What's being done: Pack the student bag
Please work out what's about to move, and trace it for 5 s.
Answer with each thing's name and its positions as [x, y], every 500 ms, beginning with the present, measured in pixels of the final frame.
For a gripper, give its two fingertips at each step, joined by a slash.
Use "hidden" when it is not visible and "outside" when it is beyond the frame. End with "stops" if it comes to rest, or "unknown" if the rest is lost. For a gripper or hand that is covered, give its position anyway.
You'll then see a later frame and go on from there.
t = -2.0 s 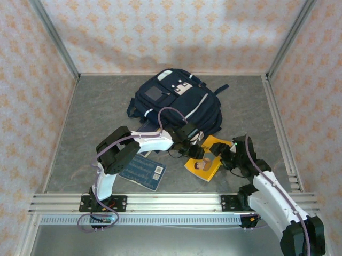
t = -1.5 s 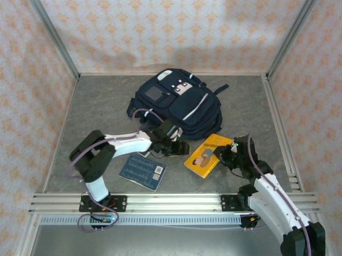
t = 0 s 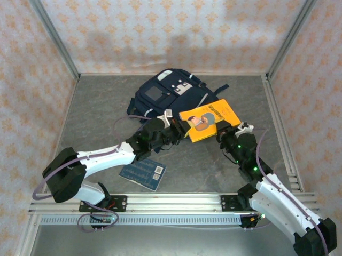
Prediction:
navy backpack: [177, 104] [177, 104] [177, 104] [177, 104] [177, 104] [177, 104] [177, 104] [177, 104] [177, 104] [178, 106] [183, 113]
yellow book: [210, 120] [185, 117] [184, 133] [185, 133] [186, 133] [186, 133] [222, 137] [239, 142] [234, 147] [235, 143] [236, 136]
robot's left gripper: [193, 126]/[193, 125] [170, 120]/[171, 119] [167, 131]/[167, 131] [167, 132]/[167, 132] [167, 132]/[168, 132] [166, 130]/[169, 129] [172, 111]/[183, 111] [187, 102]/[203, 109] [191, 107]/[203, 114] [197, 110]/[197, 110] [193, 94]/[193, 94]
robot's right gripper: [216, 121]/[216, 122] [213, 119]/[222, 132] [205, 127]/[215, 136] [201, 128]/[204, 136] [203, 128]/[204, 132] [204, 129]/[204, 130] [235, 134]/[236, 135] [248, 139]/[250, 141] [242, 144]/[245, 145] [243, 143]/[245, 144] [246, 134]/[247, 135]

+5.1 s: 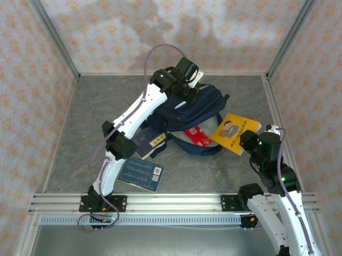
yellow book: [236, 133] [226, 124] [224, 120] [224, 122] [219, 125] [213, 121] [206, 118] [201, 111] [190, 107] hidden [181, 105]
robot's left gripper: [193, 96]/[193, 96] [195, 103]/[204, 108] [203, 114]/[212, 121] [208, 121]/[208, 121] [197, 101]/[197, 101] [191, 94]/[191, 94] [190, 91]/[190, 91] [190, 92]/[190, 92] [192, 93]/[192, 93] stops
robot's right gripper: [245, 132]/[247, 134] [235, 124]/[236, 126] [234, 119]/[235, 121] [233, 121]/[234, 123] [231, 128]/[231, 130] [227, 120]/[227, 122] [218, 120]/[218, 122] [213, 113]/[212, 115] [196, 106]/[196, 108] [182, 99]/[184, 108] [200, 105]/[206, 115]

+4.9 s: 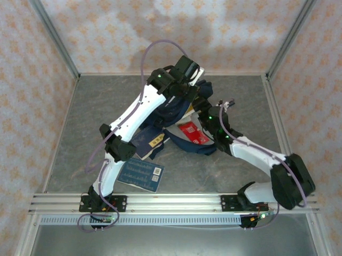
blue book with QR codes: [141, 174] [141, 174] [141, 174] [141, 174] [141, 174] [141, 175] [142, 174] [145, 170] [148, 166] stops
robot's left gripper: [192, 92]/[192, 92] [198, 104]/[205, 107] [156, 114]/[169, 116] [135, 164]/[139, 163] [132, 172]/[132, 172] [132, 181]/[132, 181] [133, 184]/[133, 184] [134, 182]/[134, 182] [139, 170]/[139, 170] stops
robot's right gripper: [195, 100]/[200, 111] [221, 113]/[228, 121] [191, 136]/[200, 137] [155, 156]/[165, 153] [144, 163]/[151, 160] [144, 165]/[151, 161] [141, 168]/[148, 164] [144, 166]/[150, 164] [152, 158]/[158, 155] [151, 159]/[158, 158] [145, 164]/[148, 164]

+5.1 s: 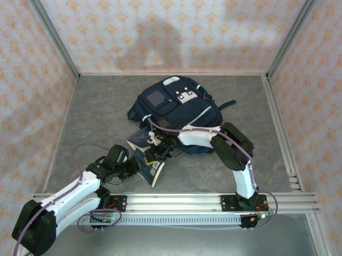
blue book with QR codes: [146, 167] [156, 164] [174, 153] [184, 156] [183, 157] [173, 146] [168, 140] [167, 141] [167, 137] [164, 128] [176, 125]
robot's left gripper: [138, 169]/[138, 169] [128, 170]/[136, 165] [128, 163]/[139, 157] [129, 164]/[139, 158] [130, 162]/[141, 157] [142, 142]/[153, 140] [153, 132]/[159, 131] [157, 132]/[158, 133] [155, 129]/[155, 129] [153, 122]/[153, 122] [153, 123]/[156, 119]
robot's right gripper: [147, 164]/[149, 165] [158, 167]/[159, 167] [180, 152]/[182, 151] [187, 157]/[189, 155] [185, 155]/[186, 154] [176, 141]/[177, 141] [169, 143]/[170, 143] [175, 140]/[176, 140] [178, 137]/[186, 137] [178, 133]/[180, 135] [181, 131]/[181, 131]

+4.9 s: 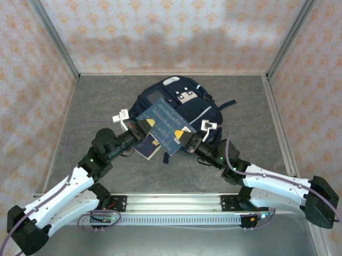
blue book with QR codes: [166, 127] [216, 116] [248, 118] [246, 121] [235, 124] [224, 127] [211, 125] [194, 118] hidden hidden hidden
robot's left gripper: [153, 122]/[154, 121] [167, 117]/[183, 117] [191, 109]/[206, 120] [194, 117]/[203, 125] [201, 120]/[201, 120] [192, 96]/[192, 96] [189, 92]/[189, 92] [189, 92]/[189, 92] [189, 90]/[189, 90] [187, 87]/[187, 87] [186, 86]/[186, 86]
robot's right gripper: [177, 131]/[177, 132] [219, 122]/[220, 122] [248, 125]/[250, 125] [247, 126]/[248, 127] [245, 128]/[246, 129] [239, 132]/[240, 133] [213, 128]/[214, 128] [200, 119]/[200, 120] [192, 114]/[192, 115] [171, 95]/[173, 101] [180, 100]/[184, 110]

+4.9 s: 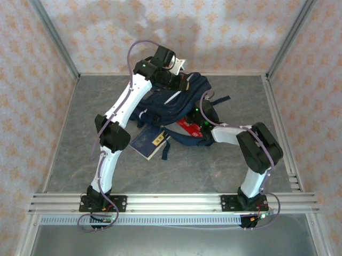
navy book with yellow label: [149, 141] [149, 141] [149, 142] [149, 143] [150, 146] [154, 156] [157, 163] [158, 163] [160, 164] [162, 163] [163, 161]
robot's left gripper: [186, 87]/[186, 87] [185, 87]/[186, 87] [166, 99]/[176, 99] [141, 140]/[148, 137] [149, 148]/[156, 144] [143, 166]/[153, 164] [135, 159]/[146, 157] [138, 160]/[148, 158] [143, 159]/[152, 157] [152, 156]/[159, 153] [156, 161]/[161, 159]
robot's right gripper: [177, 99]/[181, 108] [201, 108]/[207, 117] [215, 118]/[223, 123] [183, 135]/[189, 136] [177, 143]/[183, 143] [170, 153]/[178, 153] [167, 157]/[174, 156] [165, 159]/[170, 158] [164, 158]/[169, 158] [169, 156]/[173, 157] [169, 156]/[173, 157]

